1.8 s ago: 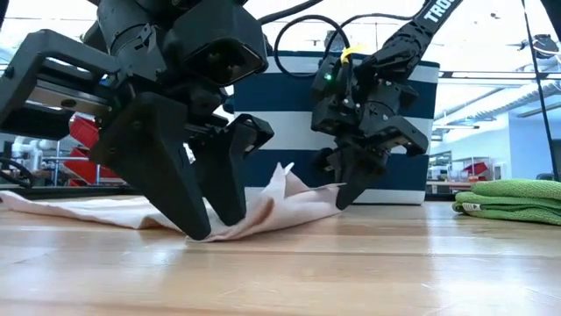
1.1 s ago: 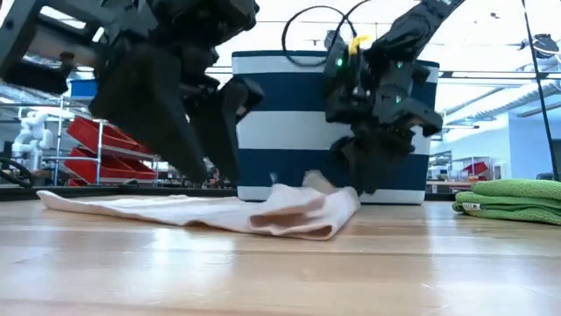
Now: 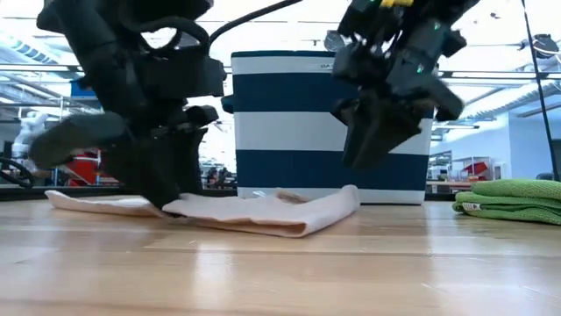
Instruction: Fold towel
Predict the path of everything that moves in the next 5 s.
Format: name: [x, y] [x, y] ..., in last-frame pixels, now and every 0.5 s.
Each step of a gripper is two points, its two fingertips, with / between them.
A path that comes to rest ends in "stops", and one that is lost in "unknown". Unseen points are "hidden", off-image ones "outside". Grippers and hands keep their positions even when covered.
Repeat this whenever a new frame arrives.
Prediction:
pale pink towel: [217, 210] [220, 209] [221, 208] [222, 209] [225, 207] [229, 207] [229, 209] [228, 210] [233, 213] [247, 218] [268, 225]
robot's left gripper: [198, 207]/[178, 221] [215, 205]/[200, 217] [209, 208]/[194, 220] [204, 209]/[187, 221] [204, 210]/[186, 221] [203, 209]/[186, 221] [201, 211]/[182, 222] [196, 213]/[175, 224] [184, 206]/[160, 219] [183, 155]/[163, 165] [161, 177]/[149, 189]
robot's right gripper: [357, 168]/[345, 166] [357, 189]/[347, 187] [345, 186]/[334, 182] [350, 211]/[343, 208] [356, 202]/[356, 202] [371, 202]/[371, 202] [360, 172]/[350, 172] [341, 198]/[333, 197] [353, 206]/[344, 206] [386, 215]/[374, 218] [437, 216]/[416, 223]

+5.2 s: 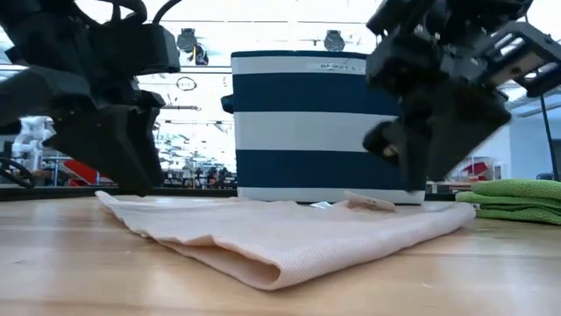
pale pink towel: [276, 228] [276, 228] [276, 228] [273, 226] [273, 226] [275, 225] [271, 216] [259, 201] [255, 194] [281, 197] [309, 214]
robot's left gripper: [161, 184]/[146, 194] [146, 210]/[137, 216] [149, 219]/[141, 223] [146, 222]/[146, 222] [142, 223]/[141, 223] [141, 224]/[140, 224] [141, 197]/[140, 197] [170, 112]/[169, 112] [182, 89]/[181, 89] [200, 27]/[199, 26] [218, 120]/[217, 120]
robot's right gripper: [432, 185]/[410, 195] [362, 147]/[348, 150] [332, 144]/[322, 145] [306, 169]/[296, 167] [282, 208]/[272, 205] [286, 212]/[282, 212] [292, 181]/[292, 181] [319, 158]/[319, 158] [341, 163]/[341, 163] [373, 138]/[373, 138] [400, 158]/[400, 158]

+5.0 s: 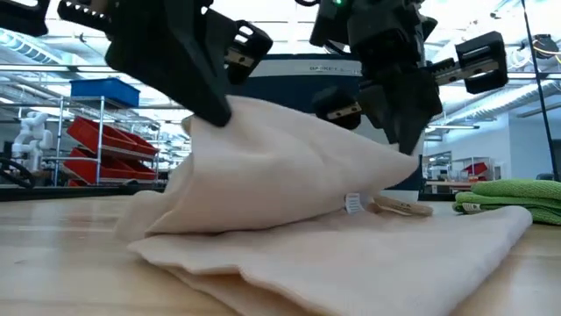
pale pink towel: [309, 214] [314, 209] [319, 213] [323, 209] [331, 244] [331, 244] [302, 239] [268, 211] [256, 205] stops
robot's left gripper: [218, 120]/[217, 120] [259, 92]/[258, 91] [265, 117]/[264, 117] [282, 95]/[275, 93] [321, 68]/[281, 49] [275, 130]/[231, 118] [270, 153]/[230, 154] [224, 202]/[199, 216] [233, 144]/[215, 153] [254, 163]/[240, 168] [248, 185]/[233, 191]
robot's right gripper: [400, 158]/[400, 158] [433, 161]/[426, 163] [478, 148]/[438, 166] [470, 149]/[435, 165] [441, 148]/[411, 163] [428, 135]/[388, 150] [425, 238]/[380, 240] [318, 228]/[302, 221] [320, 179]/[309, 175] [340, 192]/[329, 187] [329, 188]/[319, 182]

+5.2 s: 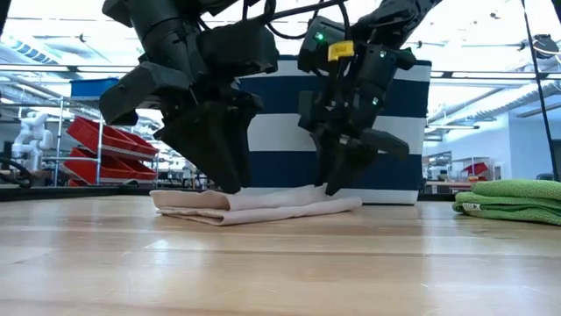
pale pink towel: [252, 205] [254, 205] [268, 205] [277, 208] [277, 208] [278, 209] [281, 209] [282, 210] [294, 213] stops
robot's left gripper: [249, 184]/[234, 191] [249, 184]/[234, 191] [241, 174]/[224, 179] [240, 164]/[223, 169] [244, 161]/[226, 163] [244, 165]/[225, 168] [242, 170]/[220, 172] [243, 170]/[222, 172] [244, 170]/[222, 171] [247, 168]/[226, 170] [250, 166]/[230, 167]
robot's right gripper: [329, 194]/[319, 187] [326, 194]/[325, 193] [337, 152]/[337, 152] [384, 218]/[379, 218] [390, 177]/[362, 183] [381, 194]/[346, 196] [381, 217]/[351, 217] [369, 220]/[367, 220] [398, 220]/[379, 221] [395, 180]/[365, 186] [406, 218]/[368, 215]

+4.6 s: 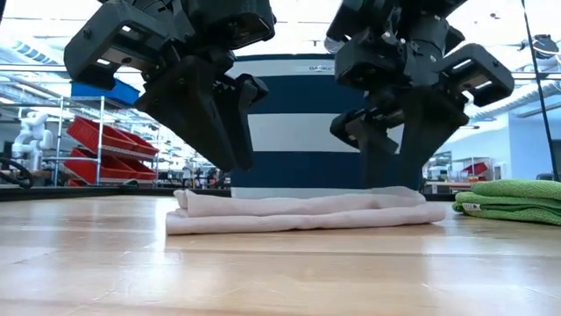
pale pink towel: [300, 212] [298, 212] [272, 217] [246, 222] [239, 226] [239, 226] [256, 222] [264, 215] [258, 211] stops
robot's left gripper: [249, 167]/[228, 169] [250, 166]/[230, 167] [248, 166]/[228, 167] [247, 167]/[226, 169] [245, 168]/[223, 168] [226, 214]/[191, 214] [218, 235]/[182, 240] [219, 216]/[190, 224] [222, 188]/[194, 200] [257, 122]/[228, 130] [274, 120]/[249, 126]
robot's right gripper: [401, 180]/[369, 186] [406, 221]/[368, 218] [396, 225]/[393, 224] [372, 202]/[361, 201] [379, 174]/[349, 175] [351, 187]/[330, 185] [386, 214]/[362, 216] [422, 212]/[390, 218] [422, 183]/[392, 192] [533, 153]/[498, 160] outside

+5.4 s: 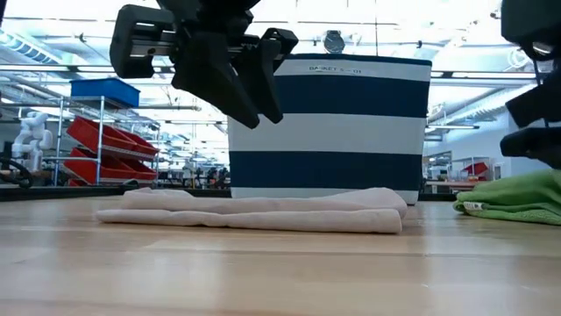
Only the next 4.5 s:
pale pink towel: [256, 211] [256, 211] [256, 210] [258, 209] [257, 210] [256, 211] [256, 211] [232, 211] [217, 212] [215, 212]
green towel: [521, 197] [504, 186] [472, 165] [387, 119] [339, 128] [292, 137] [258, 143] [229, 146] [220, 170] [218, 174]
yellow towel: hidden hidden [531, 189] [464, 150] [408, 151] [353, 152] [322, 156] [299, 162] [315, 172] [319, 174]
robot's left gripper: [278, 120]/[255, 125] [278, 120]/[255, 125] [269, 125]/[245, 130] [239, 136]/[212, 144] [208, 148]/[179, 154] [201, 151]/[173, 156] [173, 155]/[140, 159] [162, 155]/[127, 160] [163, 155]/[128, 160] [166, 154]/[132, 158]
robot's right gripper: outside outside [550, 186]/[549, 186] [428, 105]/[427, 105] [365, 102]/[364, 102] [328, 119]/[328, 119] [296, 115]/[296, 115] [272, 140]/[271, 140] [270, 112]/[255, 123] [336, 138]/[306, 147]

